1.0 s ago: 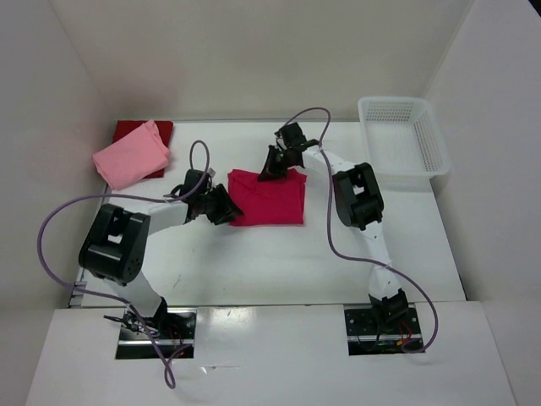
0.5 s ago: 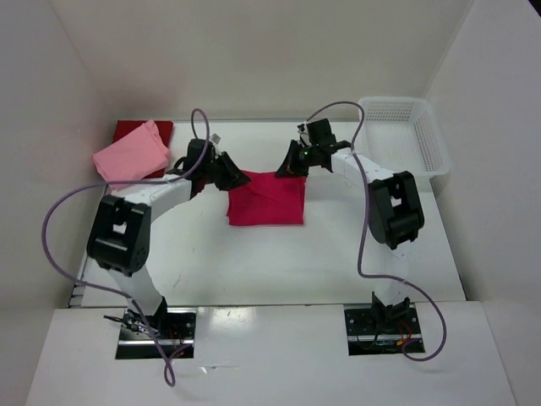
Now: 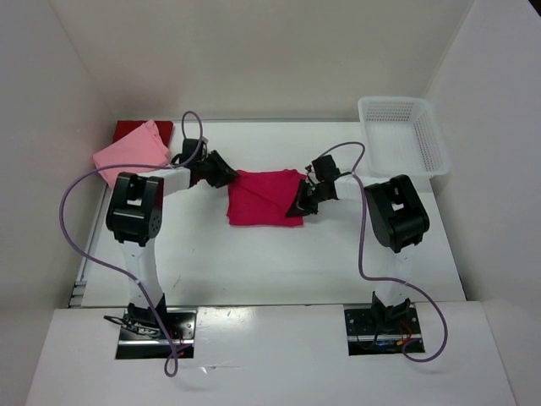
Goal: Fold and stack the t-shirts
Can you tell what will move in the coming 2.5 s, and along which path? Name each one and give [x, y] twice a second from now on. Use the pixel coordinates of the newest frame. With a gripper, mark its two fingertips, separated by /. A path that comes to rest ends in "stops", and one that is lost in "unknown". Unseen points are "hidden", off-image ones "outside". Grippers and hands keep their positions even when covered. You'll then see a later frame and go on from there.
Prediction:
folded magenta t-shirt: [266, 198] [266, 198] [270, 199] [264, 173] [210, 132] [143, 156]
robot's left gripper: [234, 180]/[239, 175] [213, 179]/[228, 169] [227, 194]/[242, 187] [262, 176]/[262, 176] [167, 110]/[169, 108] [137, 196]/[143, 173]
robot's right gripper: [287, 215]/[287, 215] [286, 193]/[296, 198] [312, 190]/[323, 196] [314, 198]/[325, 204] [314, 200]/[325, 206] [311, 203]/[321, 209]

